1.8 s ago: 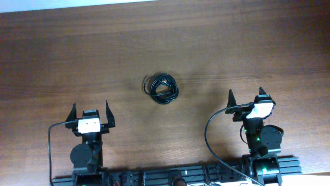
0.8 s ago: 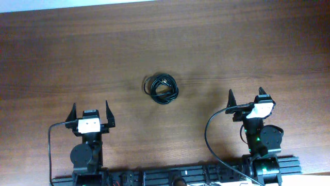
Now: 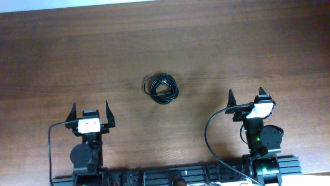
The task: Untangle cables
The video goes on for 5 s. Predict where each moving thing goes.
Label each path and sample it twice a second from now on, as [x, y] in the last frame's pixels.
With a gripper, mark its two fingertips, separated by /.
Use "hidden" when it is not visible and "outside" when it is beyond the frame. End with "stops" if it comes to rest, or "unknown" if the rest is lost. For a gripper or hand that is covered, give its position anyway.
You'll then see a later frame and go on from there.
left gripper: [75, 102]/[106, 100] [75, 102]/[106, 100] [74, 102]/[106, 99] [75, 95]/[111, 99] [79, 90]/[116, 101] [90, 99]/[126, 116] [96, 103]/[129, 121] [95, 103]/[124, 113] [94, 103]/[119, 106] [90, 100]/[119, 105] [97, 91]/[126, 98]
right gripper: [230, 89]/[260, 87] [230, 89]/[260, 87] [231, 88]/[261, 86] [234, 87]/[267, 81] [238, 96]/[274, 85] [237, 122]/[272, 101] [226, 128]/[256, 104] [203, 114]/[220, 94] [180, 100]/[184, 85] [172, 87]/[171, 73] [172, 86]/[171, 76]

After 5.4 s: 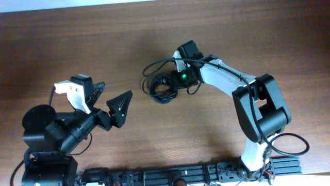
tangled black cable bundle: [161, 88] [161, 73] [161, 52] [156, 64] [151, 77] [152, 75] [155, 71] [157, 69] [154, 71] [153, 71] [155, 80]
left gripper: [104, 83]/[131, 91] [106, 83]/[133, 92] [121, 90]/[145, 99] [137, 89]/[155, 101] [147, 86]/[158, 99] [151, 88]/[156, 94] [149, 84]/[159, 98] [147, 80]/[162, 101] [152, 81]/[159, 91] [154, 83]/[156, 86] [155, 89]/[157, 92]
right gripper: [172, 87]/[170, 79] [166, 68]/[166, 64] [167, 52]/[167, 49] [163, 61]/[162, 58] [157, 70]/[156, 66] [156, 70]/[155, 66] [158, 67]/[157, 64] [159, 66]/[158, 62] [157, 68]/[157, 64] [156, 65]/[155, 62] [159, 60]/[158, 56]

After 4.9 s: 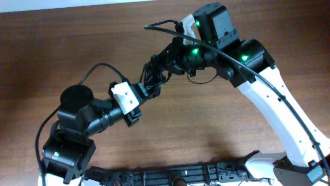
tangled black cable bundle: [154, 76] [157, 88] [156, 85] [144, 82] [136, 75] [138, 66] [142, 54] [149, 55] [154, 53] [151, 56] [132, 61]
left gripper: [155, 86]/[157, 89] [154, 95]/[155, 98] [151, 87]/[153, 89] [137, 79]/[139, 81] [128, 72]/[130, 75] [129, 63]/[131, 65] [135, 50]/[137, 52] [141, 49]/[143, 51] [146, 47]/[148, 49] [143, 48]/[144, 50] [109, 51]/[112, 53]
right gripper: [156, 64]/[154, 60] [167, 53]/[166, 50] [166, 64]/[165, 61] [161, 57]/[161, 51] [155, 67]/[161, 52] [154, 73]/[157, 58] [154, 78]/[155, 65] [154, 77]/[155, 65] [153, 75]/[155, 66] [156, 72]/[157, 68] [163, 66]/[162, 63]

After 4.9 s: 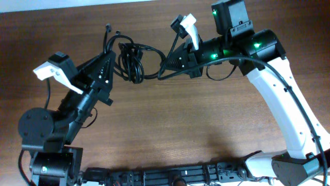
tangled black cable bundle: [133, 60] [123, 62] [131, 81] [144, 83] [142, 74] [137, 66] [124, 62] [122, 57] [128, 53] [133, 48] [139, 52]
left gripper: [112, 51]/[114, 53] [89, 53]/[92, 55] [118, 66]/[120, 69] [137, 73]/[138, 76] [131, 58]/[132, 61] [122, 45]/[124, 48] [103, 40]/[105, 42] [100, 36]/[102, 38] [107, 34]/[109, 35] [114, 31]/[117, 32] [121, 32]/[125, 33]
right gripper: [161, 67]/[161, 64] [171, 61]/[170, 58] [167, 68]/[166, 64] [167, 70]/[167, 67] [161, 70]/[162, 59] [157, 68]/[159, 53] [159, 57]/[159, 51] [155, 56]/[155, 51] [147, 61]/[147, 55] [138, 67]/[139, 58] [138, 67]/[139, 60]

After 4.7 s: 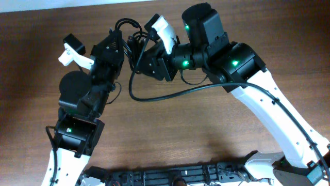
tangled black cable bundle: [137, 48] [141, 54] [145, 59] [156, 63] [164, 75] [164, 74] [164, 76] [168, 73] [172, 70] [140, 85] [130, 70]
left gripper: [118, 29]/[121, 30] [123, 33]/[127, 35] [128, 37]/[132, 40] [130, 49]/[137, 54] [138, 65]/[152, 76] [143, 71]/[151, 81] [147, 76]/[151, 83] [146, 80]/[148, 84] [137, 81]/[139, 84] [125, 79]/[127, 81] [130, 58]/[132, 60]
right gripper: [136, 68]/[138, 59] [139, 67]/[140, 61] [143, 64]/[143, 61] [152, 62]/[152, 59] [159, 64]/[158, 61] [160, 61]/[159, 59] [159, 60]/[158, 57] [170, 51]/[169, 49] [216, 29]/[216, 25] [264, 14]/[263, 9] [245, 39]/[245, 33]

